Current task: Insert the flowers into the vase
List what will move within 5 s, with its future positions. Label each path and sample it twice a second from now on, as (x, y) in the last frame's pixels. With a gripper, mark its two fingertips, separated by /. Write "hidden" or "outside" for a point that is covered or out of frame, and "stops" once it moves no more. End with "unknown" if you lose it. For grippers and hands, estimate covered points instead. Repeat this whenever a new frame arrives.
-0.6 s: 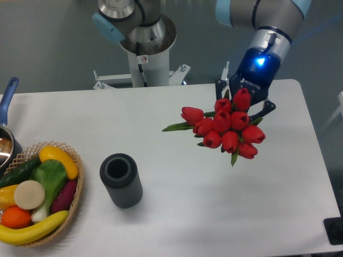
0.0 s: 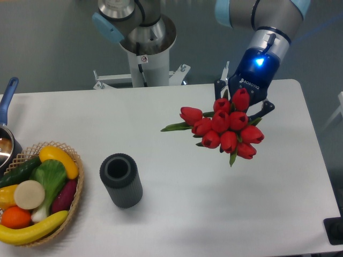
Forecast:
red tulip bouquet: (223, 127) (201, 125) (179, 122) (152, 110) (125, 96) (110, 103) (98, 115) (99, 130) (99, 145) (98, 149) (100, 155)
gripper: (231, 136)/(220, 130) (230, 139)/(218, 133) (200, 139)/(189, 131) (162, 130)/(153, 121) (135, 120)/(126, 110) (111, 125)/(104, 115) (105, 139)/(99, 128) (108, 149)/(102, 139) (106, 161)/(100, 151) (107, 163)/(101, 154) (109, 168)/(103, 158)

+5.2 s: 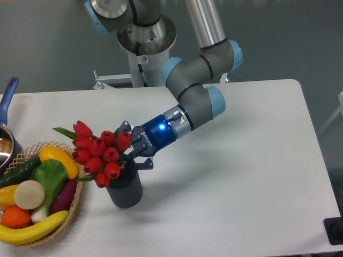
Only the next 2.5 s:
red tulip bouquet: (100, 158) (106, 162) (113, 164) (118, 165) stops
gripper: (110, 169)/(104, 159) (115, 175)/(104, 157) (123, 178)/(106, 150) (138, 170)/(118, 143) (172, 148)/(147, 127) (233, 110)/(201, 101)

